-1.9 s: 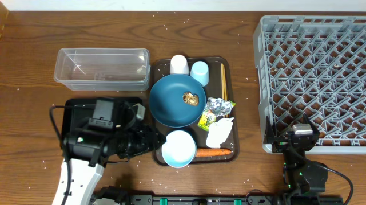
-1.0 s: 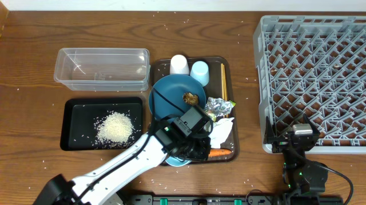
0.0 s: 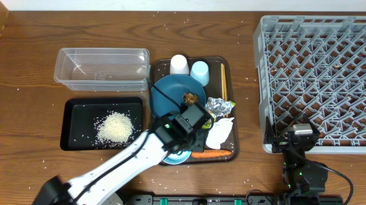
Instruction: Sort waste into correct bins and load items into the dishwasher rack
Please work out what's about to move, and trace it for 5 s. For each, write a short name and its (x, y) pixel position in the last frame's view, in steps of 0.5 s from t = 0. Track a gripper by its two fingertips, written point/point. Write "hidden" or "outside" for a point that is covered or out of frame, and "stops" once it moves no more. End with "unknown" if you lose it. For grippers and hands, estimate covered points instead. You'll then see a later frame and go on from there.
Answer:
brown mushroom: (190, 99) hidden hidden hidden hidden hidden hidden hidden hidden hidden (158, 108)
light blue bowl: (174, 146) (174, 146) (174, 146) (174, 146) (174, 146) (174, 146) (174, 146) (174, 146) (174, 148) (173, 152) (172, 155)
clear plastic bin: (102, 69) (102, 69) (102, 69) (102, 69) (102, 69) (102, 69) (102, 69) (102, 69) (101, 69) (97, 70) (94, 71)
white cup: (179, 66) (179, 66) (179, 66) (179, 66) (179, 66) (179, 66) (179, 66) (179, 66) (177, 67) (174, 69) (172, 71)
light blue cup: (200, 73) (200, 73) (200, 73) (200, 73) (200, 73) (200, 73) (200, 73) (200, 73) (198, 74) (195, 75) (192, 76)
robot's left gripper: (191, 138)/(204, 140) (185, 121)/(202, 123) (195, 117)/(212, 122) (190, 113)/(205, 116) (192, 112)/(206, 116) (189, 117)/(203, 120) (190, 117)/(201, 120) (189, 120)/(200, 122) (192, 119)/(197, 121) (196, 115)/(197, 115) (200, 111)/(200, 111)

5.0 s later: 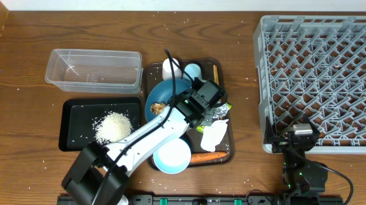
dark blue plate: (173, 105) (172, 101) (161, 97) (141, 101) (126, 105) (117, 107) (111, 108) (113, 109) (128, 112) (141, 113) (153, 110)
brown mushroom: (158, 108) (160, 106) hidden (130, 118) (123, 118) hidden hidden hidden hidden (103, 135) (103, 135)
robot's left gripper: (200, 111)/(200, 111) (201, 106)/(202, 106) (195, 97)/(195, 98) (159, 90)/(160, 90) (141, 92)/(142, 91) (118, 94)/(119, 93) (110, 93)/(110, 93) (99, 93)/(99, 93) (114, 98)/(114, 97) (160, 97)/(160, 97) (191, 100)/(191, 100)

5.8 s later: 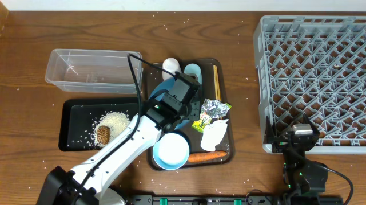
robot's left gripper: (191, 103)/(196, 103) (195, 106)/(202, 107) (200, 137)/(215, 141) (202, 149)/(219, 165) (198, 145)/(210, 164) (199, 143)/(211, 162) (199, 146)/(209, 162) (201, 150)/(207, 160) (202, 152)/(206, 159) (203, 154)/(206, 159) (208, 148)/(212, 152)

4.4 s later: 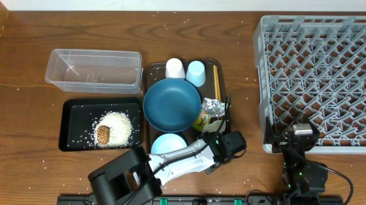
orange carrot: hidden hidden hidden (116, 113) (108, 120) (111, 124) (113, 127) (115, 129) stops
robot's left gripper: (203, 154)/(206, 159) (208, 150)/(212, 155) (173, 117)/(178, 120) (113, 110)/(118, 109) (108, 125)/(111, 121) (110, 129)/(113, 123) (109, 130)/(114, 121) (120, 130)/(125, 121) (108, 151)/(119, 139) (84, 149)/(103, 125) (73, 149)/(92, 123)

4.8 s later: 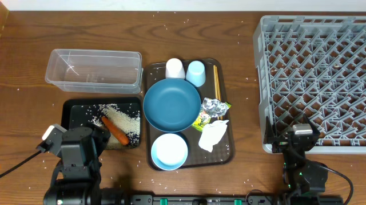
robot's right gripper: (269, 117)/(302, 115) (269, 117)/(302, 115) (269, 117)/(302, 115) (269, 117)/(302, 115) (266, 116)/(298, 112) (246, 141)/(260, 118) (252, 131)/(269, 105) (226, 106)/(248, 93) (207, 121)/(236, 118) (196, 132)/(224, 132) (201, 127)/(229, 130)

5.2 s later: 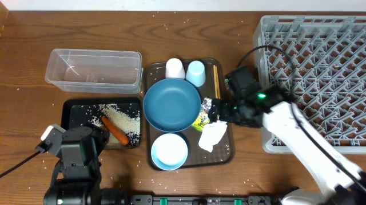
robot's right gripper: (210, 115)/(237, 119) (189, 129)/(210, 122) (160, 174)/(174, 154) (162, 176)/(170, 164) (165, 170)/(166, 168) (165, 167)/(165, 167) (175, 137)/(175, 136) (160, 161)/(167, 149) (159, 179)/(165, 168) (161, 173)/(162, 171) (160, 168)/(160, 168)

